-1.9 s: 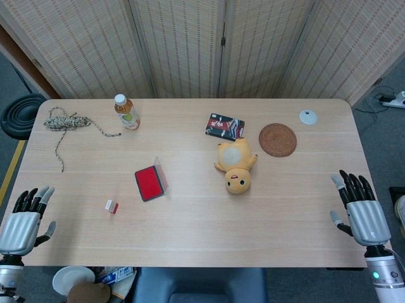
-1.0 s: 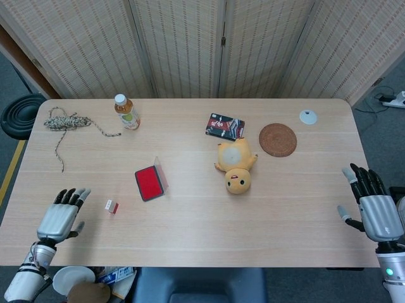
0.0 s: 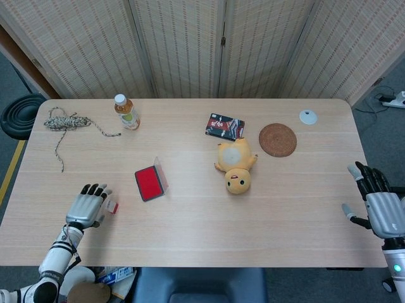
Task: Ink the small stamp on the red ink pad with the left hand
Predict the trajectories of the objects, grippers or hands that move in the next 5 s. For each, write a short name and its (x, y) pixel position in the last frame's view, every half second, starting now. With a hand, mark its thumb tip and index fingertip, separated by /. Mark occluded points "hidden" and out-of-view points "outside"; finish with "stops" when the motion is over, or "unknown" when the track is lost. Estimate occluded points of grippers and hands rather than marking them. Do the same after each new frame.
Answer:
small white and red stamp: (111, 206) (111, 206) (111, 206) (112, 207) (112, 207) (112, 208) (112, 207) (115, 203) (127, 191) (137, 184) (143, 184)
left robot hand: (103, 216)/(111, 191) (107, 212)/(113, 192) (109, 210)/(113, 193) (110, 210)/(113, 194) (110, 210)/(113, 196) (110, 211)/(112, 198) (109, 211)/(112, 198) (111, 206)/(115, 195) (125, 196)/(129, 184) (137, 191)/(142, 177) (143, 190)/(148, 176)
right robot hand: (344, 205)/(349, 167) (344, 205)/(350, 166) (346, 205)/(352, 166) (346, 205)/(352, 166) (346, 205)/(353, 166) (347, 205)/(353, 166) (347, 205)/(353, 166) (348, 204)/(355, 165) (350, 202)/(357, 163) (357, 200)/(367, 160) (360, 200)/(370, 160)

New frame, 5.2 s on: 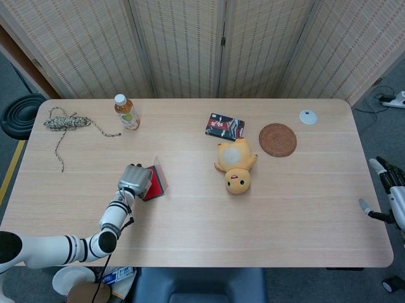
small white and red stamp: (146, 184) (144, 186) (142, 187) (132, 187) (118, 191) (119, 195) stops
left robot hand: (145, 190)/(151, 176) (144, 192)/(150, 178) (142, 193)/(148, 179) (131, 193)/(136, 180) (116, 196)/(120, 184) (117, 199)/(121, 187) (117, 199)/(121, 188) (117, 200)/(120, 189) (117, 201)/(122, 186) (113, 199)/(116, 169) (65, 206)/(57, 170)
right robot hand: (361, 200)/(371, 160) (360, 201)/(370, 160) (359, 201)/(369, 161) (356, 202)/(365, 162) (350, 204)/(356, 165) (348, 205)/(354, 166) (348, 205)/(354, 166) (348, 205)/(354, 166) (349, 205)/(355, 166) (350, 205)/(356, 165) (353, 205)/(361, 165)

